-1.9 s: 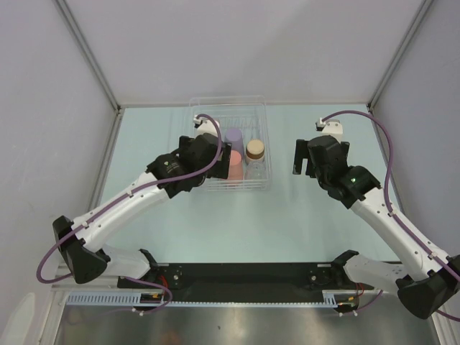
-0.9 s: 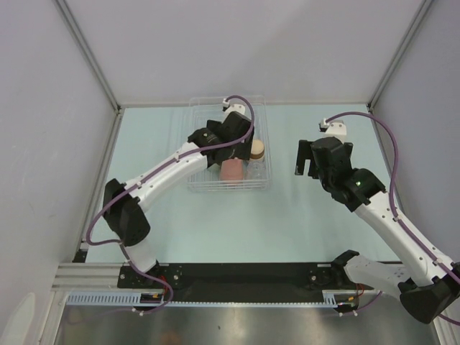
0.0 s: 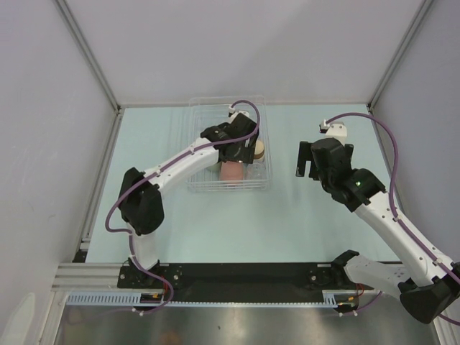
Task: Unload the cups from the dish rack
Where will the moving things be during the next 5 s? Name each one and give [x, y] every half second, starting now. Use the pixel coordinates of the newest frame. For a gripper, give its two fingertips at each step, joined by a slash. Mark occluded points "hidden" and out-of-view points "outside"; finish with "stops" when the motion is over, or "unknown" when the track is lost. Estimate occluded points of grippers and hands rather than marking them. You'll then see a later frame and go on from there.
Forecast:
pink cup: [233, 166] [233, 166] [233, 166] [231, 159] [235, 148] [248, 141] [252, 155] [257, 159] stops
robot's left gripper: [221, 154]/[245, 158] [224, 156]/[242, 158] [225, 156]/[241, 158] [222, 151]/[239, 154] [216, 126]/[235, 126] [224, 130]/[240, 129] [230, 149]/[236, 147] [236, 150]/[237, 149] stops
robot's right gripper: [303, 163]/[332, 165] [303, 165]/[331, 166] [302, 165]/[331, 167] [302, 165]/[331, 166] [299, 163]/[327, 166] [290, 152]/[317, 156] [287, 138]/[303, 146] [286, 137]/[291, 145] [281, 143]/[283, 147] [263, 151]/[267, 154] [265, 150]/[265, 151]

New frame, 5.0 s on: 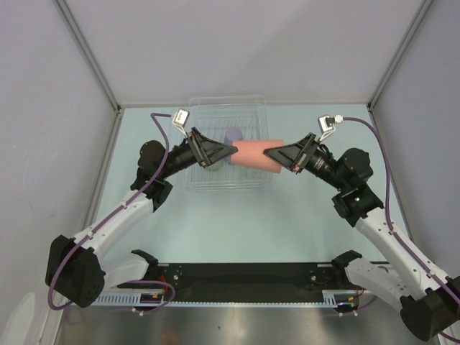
pink cup: [257, 155] [282, 140] [333, 121] [345, 139] [346, 148] stops
robot's left gripper: [236, 150]/[237, 148] [226, 148]/[237, 143] [183, 169]/[206, 160] [173, 182]/[197, 175] [175, 185]/[200, 178] [177, 184]/[202, 178] [176, 185]/[201, 179] [176, 177]/[201, 173] [202, 141]/[227, 141] [216, 131]/[241, 135] [226, 134]/[249, 139]
robot's right gripper: [265, 150]/[265, 151] [287, 134]/[287, 135] [331, 114]/[331, 114] [346, 130]/[347, 130] [338, 142]/[339, 142] [337, 140]/[342, 143] [337, 124]/[349, 131] [301, 104]/[325, 114] [272, 148]/[299, 152] [280, 156]/[308, 159] [283, 157]/[311, 159]

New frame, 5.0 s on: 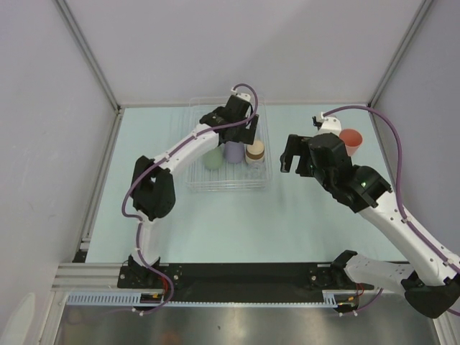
purple cup: [234, 145] [234, 145] [233, 145] [236, 130] [253, 141] [248, 162] [249, 157] [250, 156] [260, 154] [316, 119] [341, 114]
robot's left gripper: [226, 134]/[249, 139] [226, 134]/[247, 138] [228, 135]/[243, 137] [226, 118]/[243, 119] [231, 127]/[245, 129] [230, 155]/[235, 154] [236, 149]/[234, 145] [236, 150]/[234, 147] [237, 152]/[236, 146] [217, 146]/[232, 136] [199, 171]/[219, 162]
robot's right gripper: [283, 157]/[311, 159] [286, 160]/[314, 162] [287, 162]/[315, 164] [290, 160]/[317, 164] [289, 148]/[311, 157] [278, 143]/[294, 149] [275, 146]/[282, 150] [255, 155]/[258, 157] [256, 154]/[256, 154] [312, 114]/[313, 114] [334, 105]/[335, 106]

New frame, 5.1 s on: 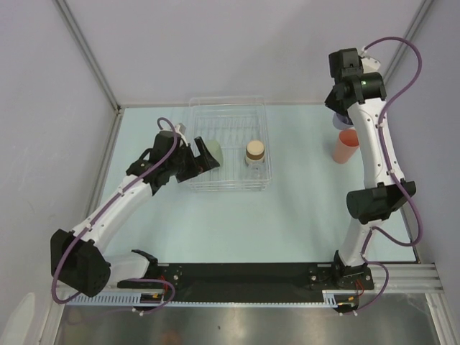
purple cup: [344, 116] [354, 133] [352, 129] [352, 131] [354, 135] [351, 141] hidden hidden [350, 142] stops
robot's left gripper: [197, 173]/[218, 164] [199, 181]/[219, 172] [201, 181]/[221, 173] [201, 181]/[221, 172] [201, 181]/[221, 172] [201, 181]/[221, 172] [198, 178]/[218, 169] [188, 150]/[213, 146] [196, 142]/[220, 140] [204, 146]/[227, 146] [205, 144]/[227, 144]
robot's right gripper: [339, 109]/[340, 110] [350, 124]/[351, 125] [348, 117]/[349, 118] [346, 120]/[347, 120] [351, 125]/[352, 126] [347, 122]/[352, 126] [336, 101]/[346, 109] [276, 124]/[294, 129] [274, 141]/[292, 145] [272, 147]/[291, 150] [272, 151]/[290, 154]

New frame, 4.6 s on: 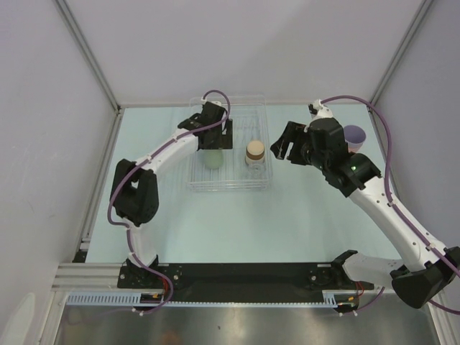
green cup: [213, 155] [214, 155] [215, 155] [214, 157] [221, 151] [229, 150] [233, 149] [237, 148] [238, 149] [258, 141] [312, 126]
robot's left gripper: [204, 146]/[228, 146] [205, 144]/[227, 144] [208, 146]/[223, 146] [207, 147]/[222, 147] [210, 128]/[226, 126] [220, 147]/[228, 142] [226, 142]/[226, 138] [227, 142]/[226, 138] [227, 146]/[226, 141] [226, 149]/[228, 141] [206, 158]/[221, 147]
robot's right gripper: [272, 147]/[291, 150] [272, 151]/[290, 154] [273, 154]/[290, 158] [274, 156]/[292, 159] [276, 154]/[293, 157] [276, 147]/[290, 152] [267, 151]/[273, 156] [255, 148]/[259, 152] [243, 146]/[243, 146] [252, 146]/[252, 146] [315, 113]/[315, 113]

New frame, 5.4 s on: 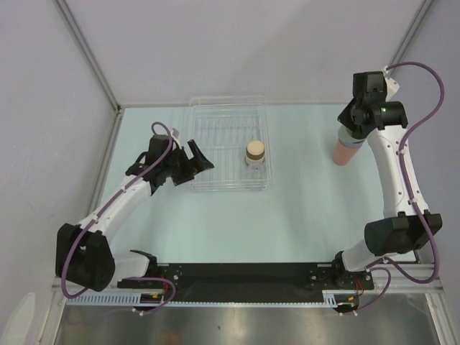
green cup: [352, 131] [355, 125] [362, 122] [357, 127] [351, 138] [351, 139] hidden [351, 139] stops
robot's left gripper: [194, 177]/[212, 166] [192, 179]/[211, 169] [192, 178]/[211, 169] [193, 177]/[212, 167] [194, 177]/[213, 167] [194, 177]/[214, 168] [222, 155]/[246, 156] [238, 163]/[261, 170] [243, 166]/[266, 174] [249, 168]/[264, 174] [245, 168]/[260, 173]
robot's right gripper: [346, 122]/[347, 122] [352, 114]/[352, 114] [359, 113]/[359, 113] [354, 117]/[354, 117] [348, 118]/[352, 121] [339, 98]/[349, 106] [288, 117]/[300, 122] [287, 142]/[300, 146] [282, 150]/[295, 154] stops

